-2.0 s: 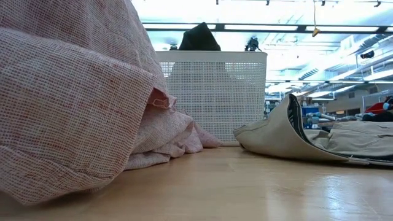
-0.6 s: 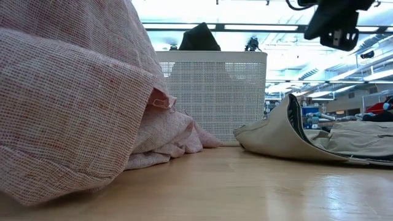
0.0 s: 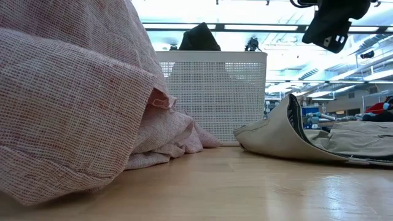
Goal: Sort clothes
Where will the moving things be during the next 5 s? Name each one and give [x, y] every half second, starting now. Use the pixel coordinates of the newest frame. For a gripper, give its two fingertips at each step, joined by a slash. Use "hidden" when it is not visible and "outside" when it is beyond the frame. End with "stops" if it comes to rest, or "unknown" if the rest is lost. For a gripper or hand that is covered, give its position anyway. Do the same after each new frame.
khaki shorts: [332, 139] [332, 139] [332, 139] [332, 139] [332, 139] [332, 139] [332, 139] [324, 141] [301, 140] [303, 122] [295, 58]
right gripper: [303, 42]/[310, 42] [303, 42]/[310, 42] [300, 36]/[310, 40] [316, 50]/[327, 55] [338, 70]/[349, 74] [360, 89]/[371, 93] [350, 117]/[370, 127] [345, 141]/[352, 142] [306, 143]/[313, 144] [317, 109]/[323, 109] [291, 20]/[296, 20]

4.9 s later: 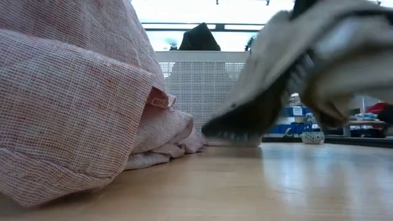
khaki shorts: [310, 69] [236, 15] [208, 7] [189, 24] [195, 56] [201, 76] [203, 80] [206, 84] stops
right gripper: [291, 20]/[296, 20] outside outside outside outside [184, 63]/[192, 65] [189, 63]/[204, 66] [195, 64]/[215, 67] [201, 47]/[221, 41] [215, 17]/[225, 0] [224, 17]/[229, 18]

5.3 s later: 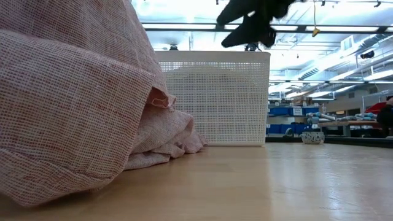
right gripper: [217, 22]/[222, 45] [263, 74]/[257, 90] [295, 72]/[283, 89] [301, 60]/[287, 78] [306, 54]/[291, 72] [309, 52]/[297, 68] [312, 52]/[301, 68] [314, 53]/[305, 68] stops

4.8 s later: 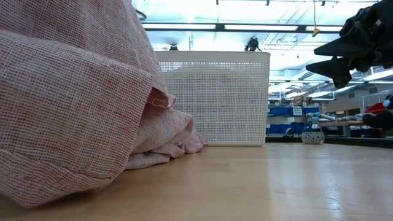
pink woven shirt: [83, 103] [81, 107] [196, 110] [219, 82] [241, 54] [247, 35] [228, 30] [209, 25] [204, 39] [199, 54] [196, 66]

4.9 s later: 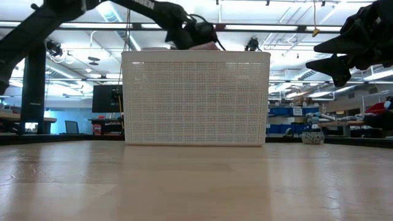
white mesh basket: [196, 98] [199, 98] [201, 98] [204, 98] stops
left gripper: [194, 64]/[198, 64] [186, 54]/[196, 56] [177, 43]/[195, 47] [169, 33]/[194, 39] [174, 59]/[192, 62] [178, 68]/[189, 69] [173, 50]/[180, 51] [159, 20]/[164, 22] [135, 8]/[143, 6] [127, 19]/[127, 22] [126, 43]/[117, 50]

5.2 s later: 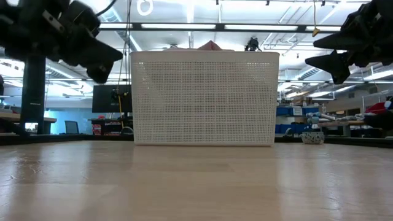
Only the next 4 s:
left gripper: [122, 56]/[113, 63] [116, 58]/[106, 64] [110, 59]/[100, 65] [105, 58]/[94, 64] [100, 55]/[89, 61] [100, 52]/[88, 59] [101, 45]/[88, 55] stops

